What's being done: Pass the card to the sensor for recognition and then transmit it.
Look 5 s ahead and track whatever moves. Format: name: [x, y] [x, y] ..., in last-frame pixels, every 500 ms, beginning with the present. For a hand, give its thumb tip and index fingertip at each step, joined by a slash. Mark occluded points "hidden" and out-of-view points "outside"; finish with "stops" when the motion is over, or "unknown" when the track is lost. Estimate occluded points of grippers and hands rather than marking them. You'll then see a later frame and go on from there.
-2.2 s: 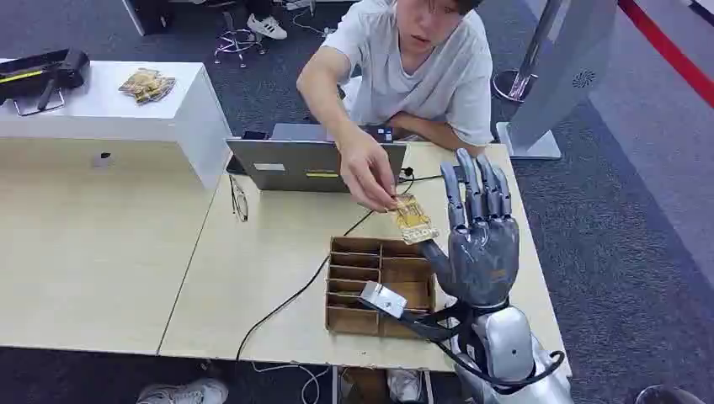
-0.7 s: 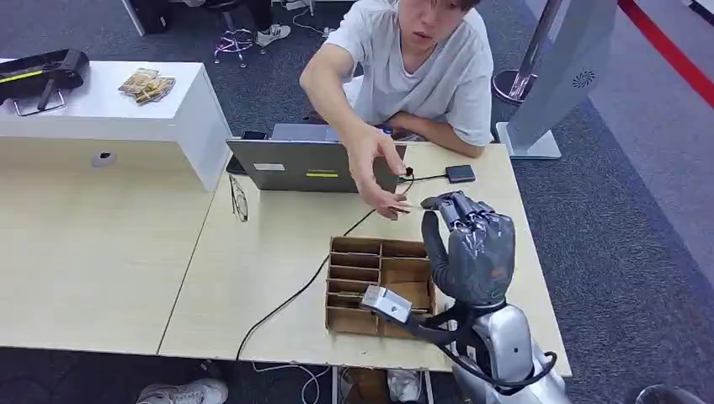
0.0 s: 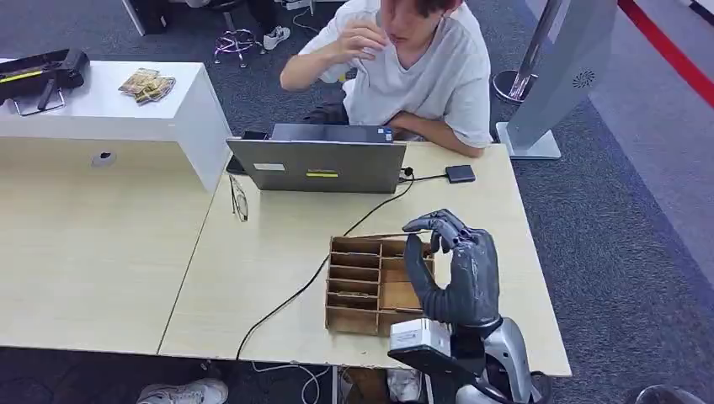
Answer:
gold patterned card: [392, 234] [369, 262] [361, 296] [386, 321] [408, 322] [424, 326] [438, 328] [455, 327] [472, 326] [483, 326] [472, 326]
grey robot hand: [413, 237]/[405, 228] [394, 256]/[384, 249] [387, 285]/[378, 279] [409, 309]/[402, 303] [428, 316]/[424, 307] [444, 321]/[441, 310] [457, 324]/[455, 313] [474, 323]/[471, 312] [490, 321]/[488, 311] [501, 320]/[499, 310] [490, 321]/[488, 311]
human hand on the left: [377, 31]/[386, 42] [342, 51]/[339, 44] [317, 71]/[315, 74] [255, 101]/[258, 106] [269, 133]/[267, 138] outside outside outside outside outside outside

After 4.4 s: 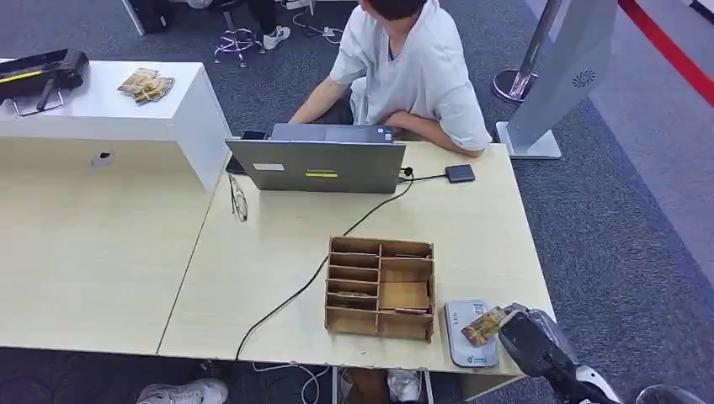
gold patterned card: [485, 326] [475, 326] [464, 326] [457, 326] [454, 327] [454, 327] [457, 325] [461, 323] [463, 319] [465, 313] [466, 299]
grey robot hand: [503, 320]/[501, 310] [492, 321]/[490, 311] [481, 321]/[479, 311] [473, 322]/[471, 312] [470, 322]/[469, 312] [470, 323]/[469, 312] [474, 321]/[472, 311] [476, 319]/[474, 309] [479, 314]/[477, 304] [479, 310]/[478, 300] [481, 296]/[478, 289]

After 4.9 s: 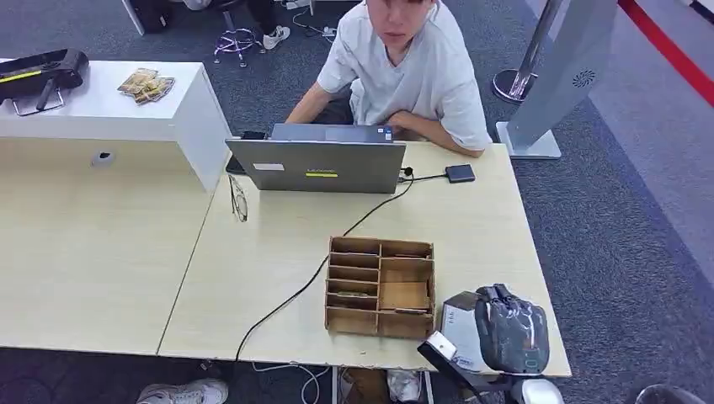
gold patterned card: [466, 302] [463, 285] [460, 268] [451, 246] [432, 217] [413, 189] [356, 133] [322, 99] hidden hidden hidden
grey robot hand: [481, 299]/[479, 291] [481, 285]/[478, 278] [481, 272]/[477, 264] [471, 252]/[468, 244] [446, 224]/[446, 215] [422, 195]/[424, 186] [389, 207]/[413, 158] [371, 228]/[415, 148] [374, 263]/[436, 165] [397, 306]/[393, 208] [434, 344]/[340, 236]
human hand on the left: outside outside outside [352, 101]/[351, 92] [383, 151]/[393, 137] [413, 201]/[436, 183] [365, 144]/[369, 126] [342, 113]/[334, 100] [356, 122]/[347, 121] [357, 123]/[346, 125] [357, 122]/[346, 132]

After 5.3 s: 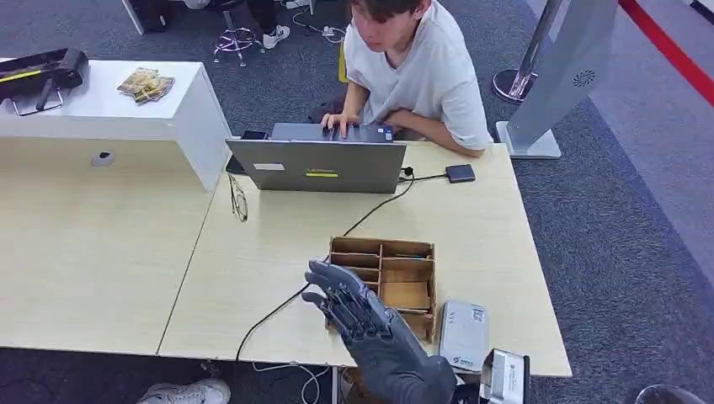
grey robot hand: [438, 360]/[311, 264] [426, 376]/[287, 304] [419, 379]/[280, 320] [412, 378]/[286, 320] [394, 383]/[299, 310] [379, 365]/[332, 290] [382, 355]/[375, 270] [384, 354]/[388, 265] [374, 347]/[396, 261] [363, 339]/[403, 258] [364, 334]/[405, 259]
human hand on the left: [355, 123]/[343, 136] [355, 123]/[342, 136] [349, 119]/[334, 122] outside outside outside outside outside outside outside outside
human hand on the right: [384, 121]/[379, 128] [384, 121]/[379, 128] [384, 121]/[379, 128] [384, 121]/[379, 128] [385, 121]/[380, 128] [376, 119]/[371, 127] [366, 112]/[359, 123] [368, 115]/[363, 123] [374, 117]/[369, 125] stops

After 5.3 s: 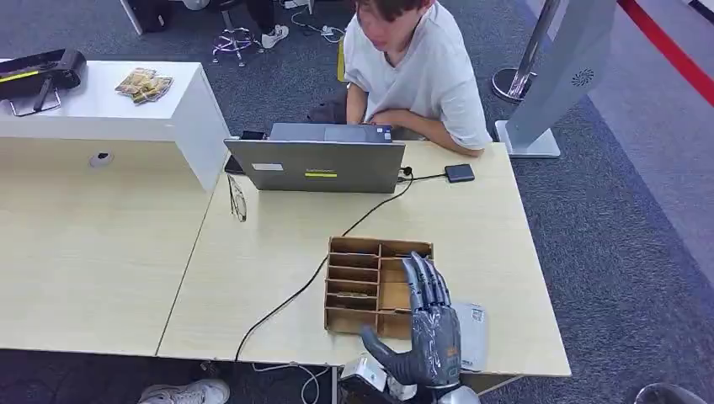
grey robot hand: [366, 330]/[406, 260] [375, 331]/[407, 263] [380, 338]/[407, 273] [384, 346]/[409, 280] [389, 351]/[412, 286] [390, 354]/[414, 291] [390, 352]/[414, 288] [397, 337]/[422, 273] [402, 323]/[428, 260] [411, 297]/[433, 235] [421, 275]/[435, 212]

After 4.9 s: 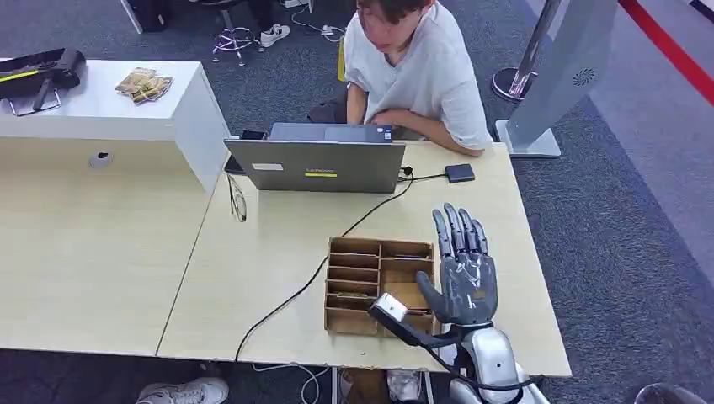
grey robot hand: [421, 275]/[436, 212] [421, 275]/[433, 211] [415, 278]/[426, 212] [411, 277]/[420, 215] [411, 273]/[414, 226] [411, 276]/[414, 224] [411, 278]/[412, 228] [411, 278]/[410, 234] [409, 279]/[407, 239] [409, 278]/[408, 242] [408, 276]/[411, 249]

